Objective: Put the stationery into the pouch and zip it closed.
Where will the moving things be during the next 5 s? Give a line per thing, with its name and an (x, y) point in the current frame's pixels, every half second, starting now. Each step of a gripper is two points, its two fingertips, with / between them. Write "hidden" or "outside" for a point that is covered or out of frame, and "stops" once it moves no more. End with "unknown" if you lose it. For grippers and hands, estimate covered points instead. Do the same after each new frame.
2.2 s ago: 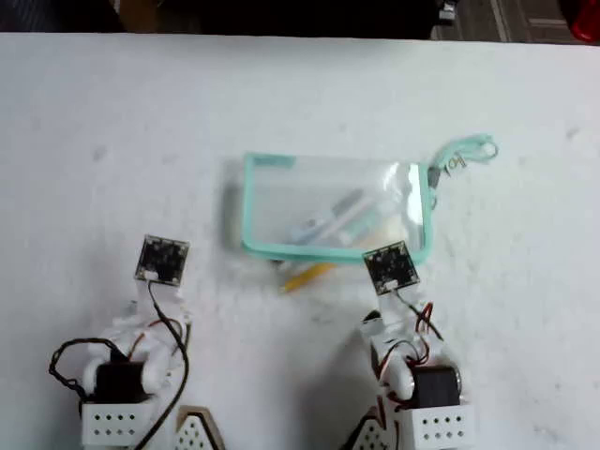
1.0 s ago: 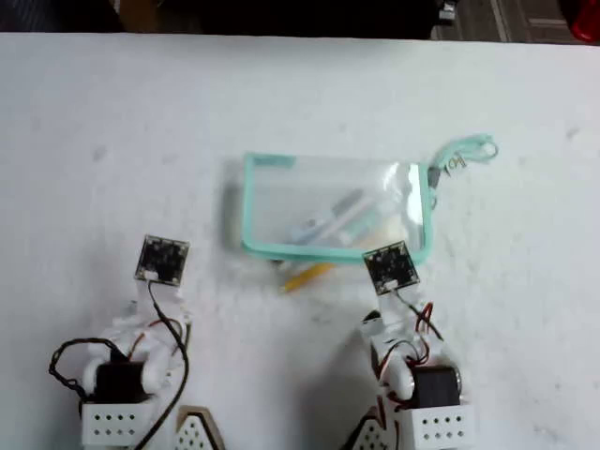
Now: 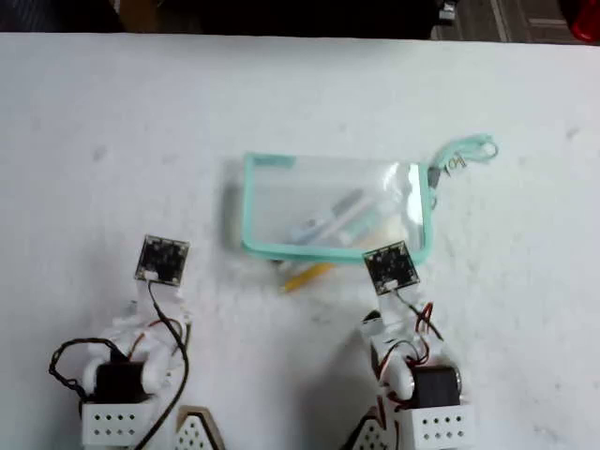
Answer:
left gripper: (157, 323)/(165, 324) (157, 323)/(165, 324) (157, 323)/(165, 324) (157, 323)/(165, 324) (157, 323)/(165, 324) (157, 323)/(165, 324) (146, 287)/(153, 287) (133, 259)/(140, 260) (117, 246)/(123, 248) (101, 233)/(107, 235) (124, 209)/(130, 212)

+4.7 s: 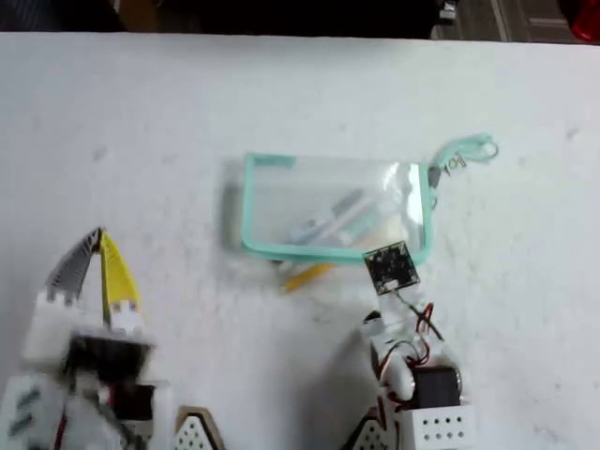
left gripper: (98, 228)/(104, 231) (141, 197)/(148, 199) (171, 204)/(178, 206) (182, 216)/(190, 218) (188, 218)/(195, 220) (188, 218)/(196, 220) (188, 218)/(196, 220) (188, 218)/(196, 220) (190, 221)/(197, 223) stops
right gripper: (380, 307)/(387, 306) (380, 307)/(387, 306) (380, 307)/(387, 306) (380, 307)/(387, 306) (379, 300)/(387, 298) (378, 263)/(385, 262) (379, 231)/(386, 230) (393, 213)/(402, 211) (403, 193)/(423, 189) (422, 163)/(452, 163) (429, 162)/(462, 167)

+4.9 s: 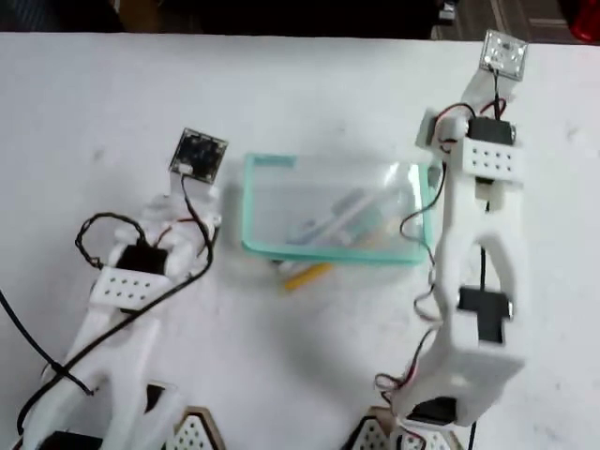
clear pouch with mint trim: (337, 209) (327, 215) (322, 224) (322, 226) (318, 230) (313, 236) (306, 241) (303, 239) (287, 247) (322, 249) (312, 272)
left gripper: (190, 222)/(198, 224) (198, 224)/(206, 226) (200, 224)/(207, 227) (200, 224)/(207, 227) (200, 224)/(207, 227) (200, 224)/(207, 227) (200, 224)/(207, 227) (186, 219)/(193, 221) (164, 206)/(172, 208) (152, 189)/(191, 212) (202, 256)/(232, 302)
right gripper: (431, 159)/(464, 164) (420, 173)/(452, 177) (420, 179)/(450, 184) (419, 178)/(441, 182) (412, 168)/(429, 170) (405, 155)/(416, 156) (388, 134)/(399, 134) (371, 111)/(384, 109) (311, 97)/(329, 92) (297, 125)/(323, 112) (300, 194)/(325, 176)

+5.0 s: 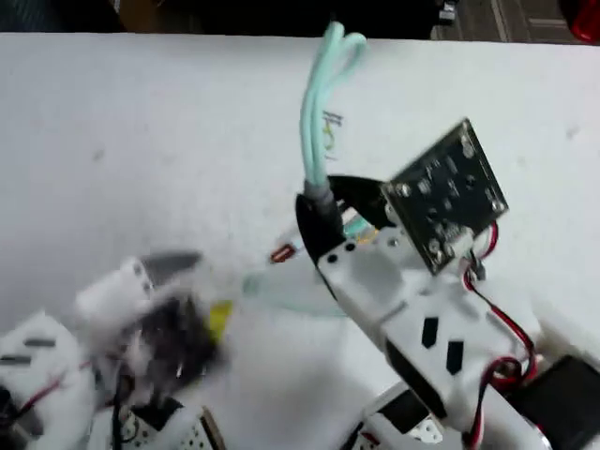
clear pouch with mint trim: (312, 272) (308, 281) (304, 290) (297, 293) (292, 269) (297, 242) (302, 233) (307, 229) (295, 229) (274, 215) (240, 202)
yellow pen: (337, 256) (337, 257) (337, 258) (337, 262) hidden (329, 253) (329, 253) (329, 253) (329, 253) (325, 248) (315, 243)
white pen: (328, 233) (328, 233) (328, 233) (328, 233) hidden hidden hidden (323, 230) (323, 230) (320, 221) (319, 217)
brown and black marker: (317, 227) (317, 227) (317, 227) (317, 227) hidden hidden hidden (314, 224) (313, 223) (312, 212) (312, 207)
left gripper: (202, 256)/(232, 302) (234, 262)/(266, 318) (266, 268)/(301, 335) (285, 267)/(314, 340) (280, 261)/(305, 297) (260, 245)/(285, 265) (256, 242)/(280, 260) (256, 242)/(280, 260) (246, 235)/(271, 248) (228, 218)/(252, 228) (201, 201)/(225, 204)
right gripper: (300, 194)/(325, 176) (286, 217)/(310, 196) (273, 239)/(296, 215) (257, 256)/(280, 230) (246, 208)/(267, 193) (272, 154)/(292, 143) (312, 138)/(330, 129) (353, 131)/(369, 125) (359, 131)/(375, 125) (320, 164)/(387, 128) (309, 170)/(375, 140)

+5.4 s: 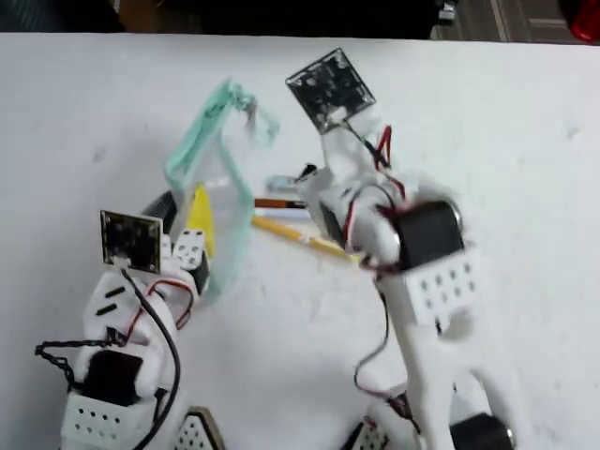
clear pouch with mint trim: (211, 192) (209, 192) (208, 193) (208, 188) (209, 188) (208, 189) (177, 187) (160, 185) (172, 196) (186, 206) (192, 207)
yellow pen: (307, 239) (307, 239) (307, 237) (307, 238) (307, 238) (307, 238) (307, 238) (307, 238) (303, 230) (305, 202) (299, 122)
left gripper: (178, 188)/(201, 184) (177, 189)/(199, 186) (175, 191)/(199, 188) (181, 196)/(208, 194) (181, 196)/(210, 195) (178, 196)/(213, 195) (144, 200)/(172, 194) (126, 202)/(153, 192) (140, 210)/(166, 203) (155, 217)/(183, 214) (160, 218)/(200, 217)
right gripper: (307, 167)/(361, 150) (360, 204)/(392, 190) (366, 234)/(387, 213) (362, 202)/(389, 183) (315, 134)/(346, 122) (280, 126)/(308, 113) (296, 236)/(318, 212) (295, 244)/(311, 227) (296, 233)/(307, 221) (300, 204)/(310, 197) (289, 124)/(305, 118)

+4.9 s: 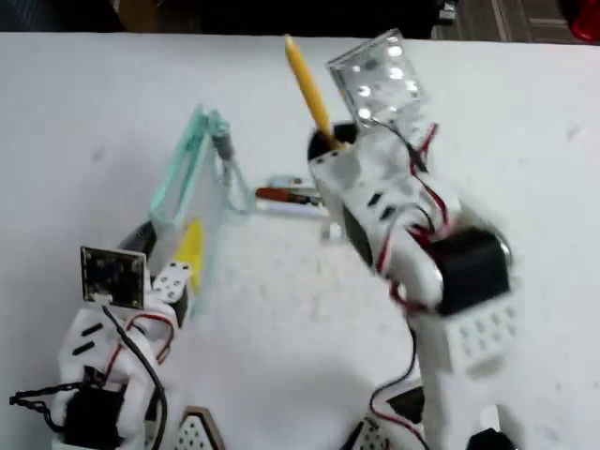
yellow pen: (324, 127) (200, 105) (180, 138) (168, 157) hidden hidden hidden hidden hidden hidden hidden
white pen: (318, 212) hidden hidden (318, 212) hidden (318, 212) (318, 212) (318, 212) (322, 207) (335, 169) (349, 133)
green and white glue stick: (361, 230) hidden hidden (361, 230) hidden (361, 230) (361, 230) hidden hidden (361, 282) (361, 282)
left gripper: (159, 217)/(198, 217) (161, 218)/(206, 217) (161, 218)/(206, 217) (161, 219)/(206, 217) (160, 219)/(206, 217) (141, 222)/(193, 213) stops
right gripper: (317, 130)/(331, 125) (179, 99)/(202, 89) (162, 132)/(182, 123) (173, 144)/(199, 132) (225, 128)/(271, 105) (294, 175)/(323, 157) (308, 220)/(324, 198) (312, 222)/(323, 205) (321, 212)/(327, 201) (331, 173)/(339, 164) (337, 129)/(350, 123)

